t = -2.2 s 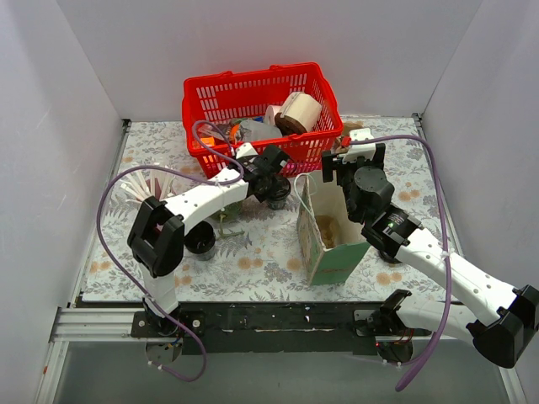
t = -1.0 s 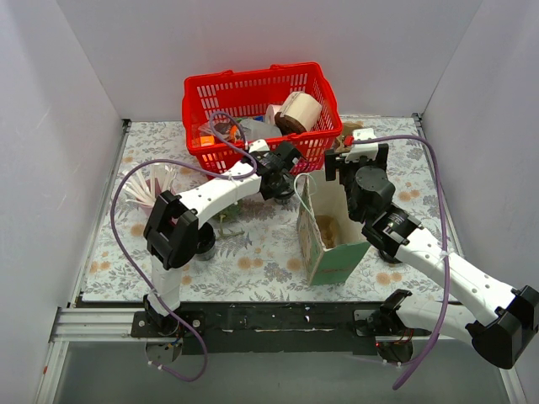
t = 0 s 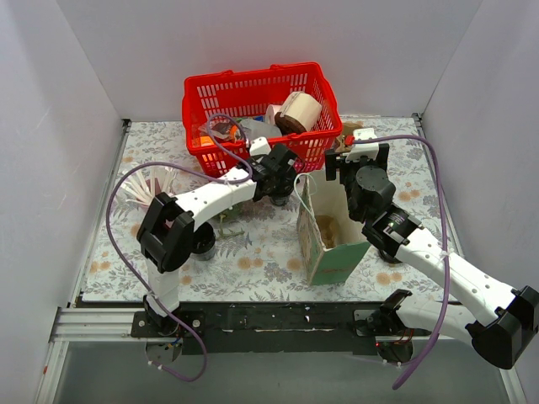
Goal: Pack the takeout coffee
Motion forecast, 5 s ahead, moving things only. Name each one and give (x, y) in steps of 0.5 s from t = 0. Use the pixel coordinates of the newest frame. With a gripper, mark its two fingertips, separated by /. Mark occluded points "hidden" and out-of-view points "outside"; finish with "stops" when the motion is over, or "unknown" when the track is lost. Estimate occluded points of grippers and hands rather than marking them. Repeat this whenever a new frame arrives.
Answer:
robot's left gripper: (261, 192)/(288, 180) (258, 184)/(286, 177) (262, 183)/(286, 174) (263, 184)/(284, 176) (262, 188)/(284, 180) (262, 187)/(281, 181) (253, 185)/(276, 177) (256, 205)/(280, 197) (262, 197)/(280, 184) (262, 197)/(276, 184) (267, 198)/(281, 185)

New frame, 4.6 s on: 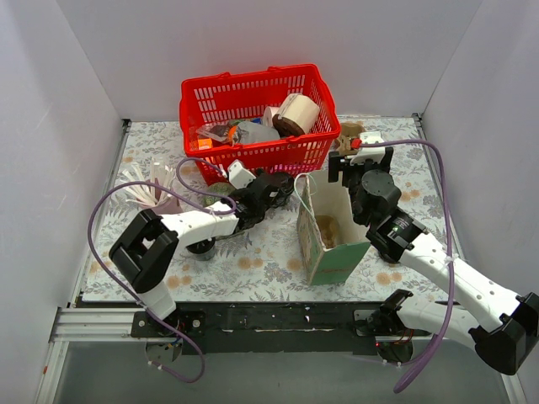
dark lidded coffee cup: (279, 192) (279, 192) (279, 192) (279, 192) (279, 192) (279, 192) (272, 183) (260, 166) (295, 121) (337, 163) (336, 179)
robot's left gripper: (263, 197)/(276, 185) (268, 197)/(282, 185) (270, 197)/(285, 184) (275, 195)/(286, 183) (277, 192)/(284, 185) (271, 193)/(279, 186) (261, 203)/(270, 197) (246, 176)/(257, 170) (278, 130)/(289, 125) (321, 165)/(332, 164) (318, 178)/(328, 179)
robot's right gripper: (337, 153)/(370, 150) (339, 152)/(372, 149) (338, 152)/(371, 150) (338, 152)/(371, 150) (338, 152)/(371, 150) (338, 152)/(370, 150) (340, 153)/(373, 151) (355, 147)/(390, 147) (370, 152)/(406, 155) (400, 156)/(437, 168) (398, 156)/(434, 167)

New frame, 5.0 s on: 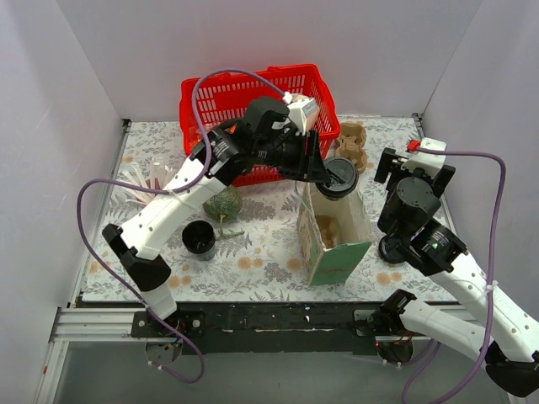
dark lidded coffee cup: (336, 179) (337, 199) (333, 216) (331, 225) (326, 233) (329, 236) (329, 239) (326, 245) stops
robot's left gripper: (319, 177)/(330, 179) (322, 194)/(331, 198) (319, 211)/(325, 217) (320, 216)/(325, 222) (314, 224)/(320, 229) (315, 231)/(321, 236) (316, 233)/(324, 238) (314, 232)/(326, 239) (313, 231)/(328, 241) stops

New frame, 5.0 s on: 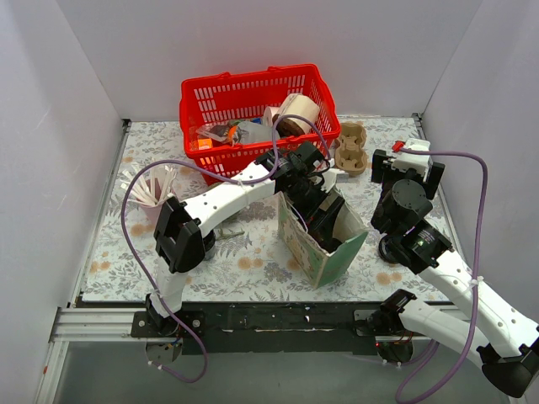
robot's left gripper: (312, 229)/(331, 242) (314, 225)/(333, 239) (314, 224)/(333, 239) (313, 223)/(333, 238) (312, 224)/(331, 239) (312, 224)/(331, 238) (312, 223)/(332, 237) (312, 223)/(331, 237) (313, 223)/(331, 237) (315, 222)/(332, 237) (315, 219)/(333, 234)
robot's right gripper: (394, 156)/(430, 164) (394, 156)/(430, 164) (358, 157)/(393, 154) (343, 183)/(369, 174) (342, 193)/(364, 185) (349, 190)/(370, 184) (354, 201)/(375, 195) (347, 209)/(365, 200) (350, 208)/(350, 208) stops

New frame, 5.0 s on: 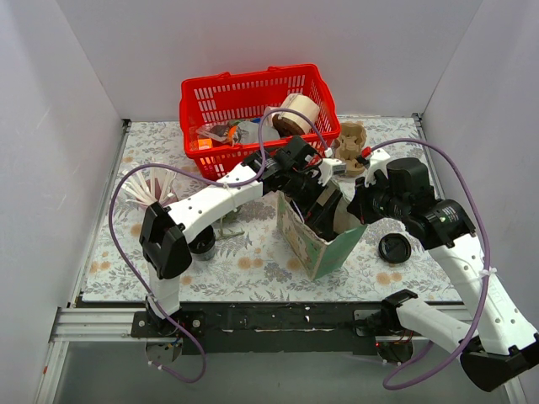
robot's left gripper: (315, 219)/(333, 235) (318, 212)/(336, 228) (321, 206)/(340, 222) (322, 192)/(343, 208) (319, 192)/(342, 205) (319, 193)/(343, 205) (319, 190)/(343, 200) (320, 174)/(346, 182) (308, 150)/(340, 154) (272, 140)/(308, 140) (184, 170)/(218, 155)
robot's right gripper: (348, 207)/(348, 207) (347, 207)/(347, 207) (347, 207)/(347, 207) (346, 207)/(346, 207) (346, 207)/(346, 207) (346, 206)/(346, 206) (346, 206)/(346, 206) (345, 206)/(345, 206) (345, 206)/(345, 206) (337, 202)/(354, 195) (355, 173)/(388, 168)

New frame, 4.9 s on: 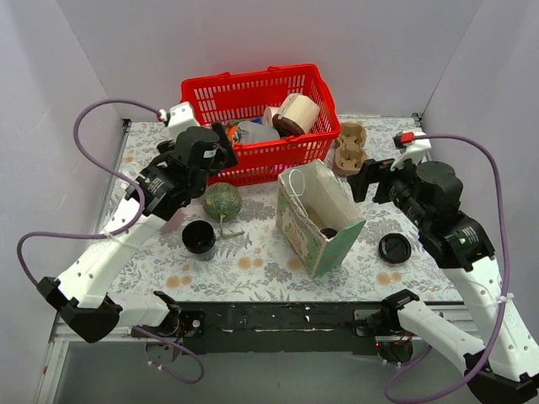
white wrapped straw: hidden hidden hidden hidden hidden (162, 187) (156, 173) (147, 134) (218, 123) (284, 151) (300, 176)
robot's left gripper: (193, 162)/(229, 149) (153, 200)/(176, 181) (151, 211)/(170, 194) (151, 208)/(164, 196) (157, 203)/(163, 198) (151, 189)/(153, 187) (141, 164)/(143, 162) (133, 140)/(135, 138) (187, 117)/(189, 117) (277, 150)/(278, 151) (266, 163)/(268, 165)
robot's right gripper: (349, 175)/(381, 169) (364, 170)/(397, 167) (364, 171)/(398, 169) (361, 173)/(395, 171) (363, 172)/(397, 171) (363, 173)/(397, 172) (363, 175)/(396, 173) (360, 176)/(393, 174) (359, 180)/(392, 177) stops

